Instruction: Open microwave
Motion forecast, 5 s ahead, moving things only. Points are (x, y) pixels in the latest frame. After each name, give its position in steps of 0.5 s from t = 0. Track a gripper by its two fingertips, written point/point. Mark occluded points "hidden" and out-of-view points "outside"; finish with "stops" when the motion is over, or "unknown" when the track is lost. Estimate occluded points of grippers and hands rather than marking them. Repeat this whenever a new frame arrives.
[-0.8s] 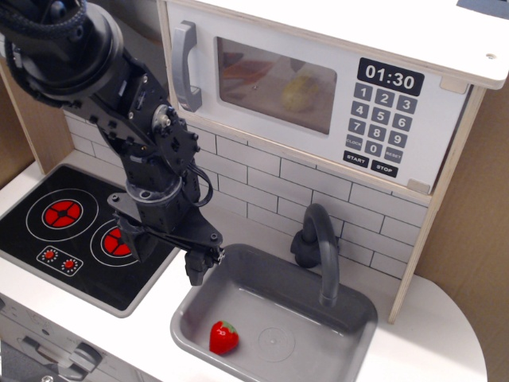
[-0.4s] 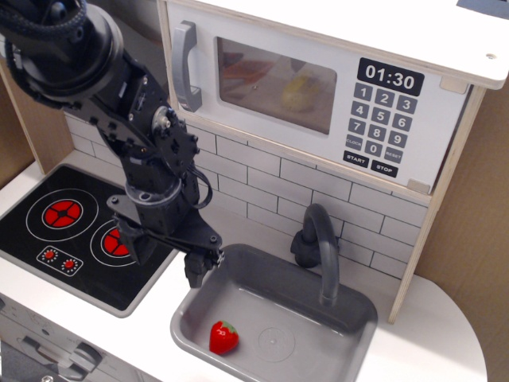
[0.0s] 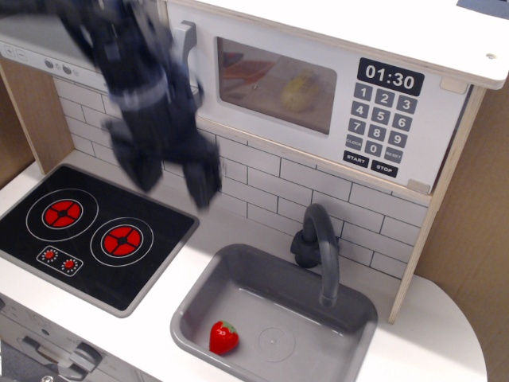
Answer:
white microwave door: (307, 98) (307, 98) (307, 98) (307, 98) (307, 98) (300, 107) (293, 122) (291, 127) (291, 127) (290, 142) (301, 186)
black robot gripper: (146, 192)/(203, 208) (137, 133)/(194, 146) (138, 91)/(194, 102) (154, 82)/(198, 90) (165, 79)/(190, 84) (150, 104)/(169, 109) (89, 142)/(130, 158) (31, 111)/(68, 128) (19, 71)/(58, 74) (76, 125)/(139, 125) (125, 212)/(191, 227)

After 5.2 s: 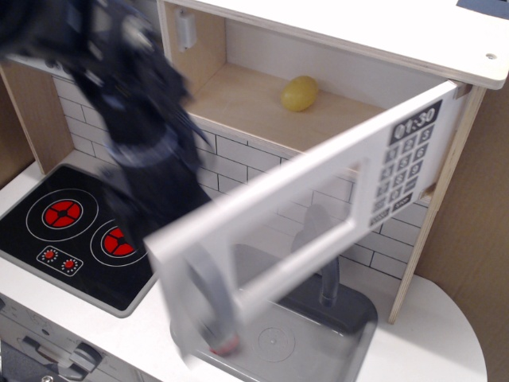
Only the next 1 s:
white microwave door: (313, 216) (359, 246) (406, 275)
black robot gripper: (137, 253)/(199, 275) (200, 285)/(265, 313) (263, 317)/(332, 351)

